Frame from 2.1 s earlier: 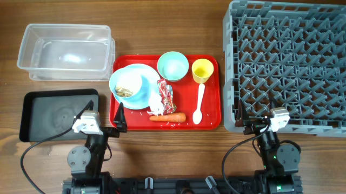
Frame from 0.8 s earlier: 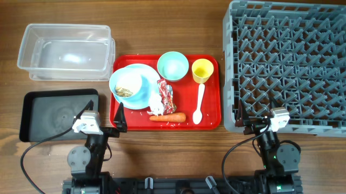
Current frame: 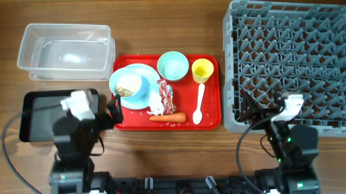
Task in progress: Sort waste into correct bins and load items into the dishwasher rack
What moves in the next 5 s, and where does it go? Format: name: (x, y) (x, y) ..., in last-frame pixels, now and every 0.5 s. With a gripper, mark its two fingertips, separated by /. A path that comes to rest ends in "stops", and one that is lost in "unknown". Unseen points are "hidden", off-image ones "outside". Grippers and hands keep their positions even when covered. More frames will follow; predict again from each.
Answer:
crumpled white napkin: (156, 104) (156, 104) (156, 104) (149, 96) (126, 57) hidden (91, 50) (91, 50) (91, 50) hidden (91, 50)
red foil wrapper: (166, 96) (166, 96) (166, 96) (166, 96) (166, 96) (166, 96) (166, 96) hidden hidden hidden (82, 64)
robot's left gripper: (91, 99)/(118, 95) (92, 95)/(119, 86) (140, 92)/(159, 93) (153, 101)/(153, 101) (99, 45)/(99, 45) (78, 48)/(96, 40) (135, 75)/(154, 73) (169, 102)/(173, 102) (149, 79)/(149, 79) (74, 49)/(79, 46) (119, 60)/(133, 57)

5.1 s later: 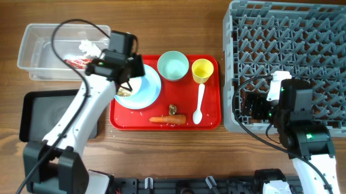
light blue bowl: (125, 83) (126, 85) (121, 91) (95, 100) (84, 100) (80, 99) (79, 98) (83, 97) (91, 94) (135, 85) (143, 91)
rice and food scraps: (127, 86) (128, 88) (122, 95) (94, 102) (82, 112) (79, 119) (79, 120) (79, 119) (79, 116) stops
robot's left gripper: (129, 68)/(142, 66) (143, 85)/(143, 85) (135, 89)/(135, 89) (106, 89)/(106, 89) (79, 92)/(79, 92) (77, 93)/(77, 93) (77, 93)/(77, 93) (76, 94)/(76, 94) (90, 89)/(90, 89) (151, 84)/(151, 84) (160, 90)/(160, 90)

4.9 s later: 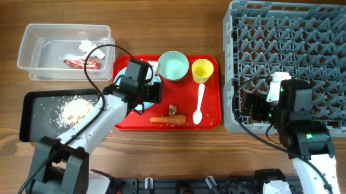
yellow cup: (202, 71) (202, 71) (202, 71) (202, 72) (202, 68) (202, 66) (205, 73) (210, 77) (210, 76) (219, 70) (274, 68)
robot's left gripper: (160, 90)/(161, 90) (154, 90)/(167, 91) (161, 63)/(181, 66) (190, 69)/(205, 73) (190, 80)/(190, 80) (191, 68)/(191, 68) (194, 74)/(194, 74) (200, 80)/(200, 80) (200, 79)/(200, 79) (190, 80)/(196, 78) (136, 82)/(147, 78)
robot's right gripper: (243, 96)/(273, 98) (243, 96)/(273, 98) (243, 96)/(273, 98) (243, 98)/(272, 100) (245, 97)/(274, 99) (210, 91)/(227, 80) (206, 88)/(218, 67) (204, 92)/(212, 70) (205, 89)/(210, 71) (210, 80)/(221, 70) (273, 71)/(292, 77)

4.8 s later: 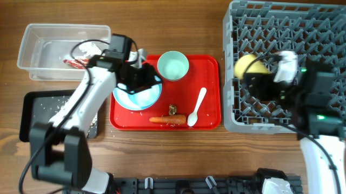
yellow cup: (250, 67) (317, 69) (333, 87) (337, 98) (337, 100) (337, 100) (337, 100) (337, 100) hidden (337, 100) (337, 100)
mint green bowl: (173, 66) (173, 66) (173, 66) (173, 66) (173, 66) (173, 66) (174, 69) (211, 49) (290, 12) hidden (341, 54)
robot's left gripper: (153, 86)/(163, 81) (127, 79)/(139, 75) (126, 80)/(139, 76) (126, 81)/(139, 77) (125, 82)/(140, 77) (98, 95)/(119, 85) (81, 104)/(104, 87) stops
robot's right gripper: (245, 75)/(262, 75) (316, 69)/(336, 80) (341, 83)/outside (335, 84)/outside (315, 59)/(333, 78) (196, 50)/(220, 44) (184, 70)/(194, 70) (215, 49)/(215, 49) outside outside (345, 56)/outside

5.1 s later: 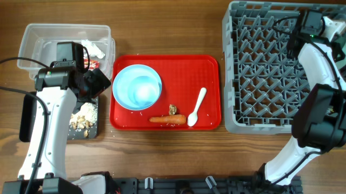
light blue bowl: (144, 91) (144, 91) (144, 91) (144, 91) (146, 90) (156, 87) (205, 61) (269, 50) (318, 41) (308, 41) hidden
mint green bowl: (341, 54) (331, 49) hidden (313, 52) (313, 52) (313, 52) (313, 52) hidden hidden (313, 52) (313, 52)
light blue plate: (137, 87) (137, 87) (137, 87) (137, 87) (139, 87) (148, 85) (171, 77) stops
robot's left gripper: (81, 103)/(104, 85) (81, 103)/(104, 85) (81, 102)/(104, 85) (81, 107)/(104, 89) (77, 110)/(100, 91) stops
robot's right gripper: (340, 56)/(344, 56) (323, 54)/(339, 56) (303, 44)/(329, 49) (191, 66)/(211, 60) (152, 95)/(162, 92) (170, 86)/(170, 86) (216, 55)/(216, 55) (344, 32)/(344, 32) (321, 44)/(323, 44) (308, 47)/(310, 47) (292, 57)/(294, 57)

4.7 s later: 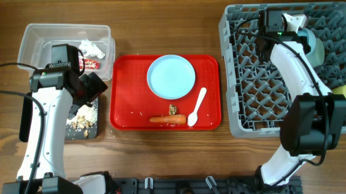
light blue bowl: (304, 41) hidden (268, 61) (268, 61) (268, 61) hidden hidden (268, 61) hidden (268, 61) (268, 61)
light blue plate: (171, 77) (171, 77) (171, 77) (171, 77) (176, 73) (213, 42) (251, 19) (270, 17) (257, 24) stops
robot's right gripper: (307, 49)/(310, 49) (285, 64)/(287, 63) (251, 66)/(260, 66) (191, 63)/(201, 61) (193, 78)/(195, 78) (212, 54)/(212, 54) (296, 18)/(296, 18) (280, 29)/(280, 29) (242, 41)/(265, 38) (190, 85)/(216, 87) (189, 109)/(205, 118)

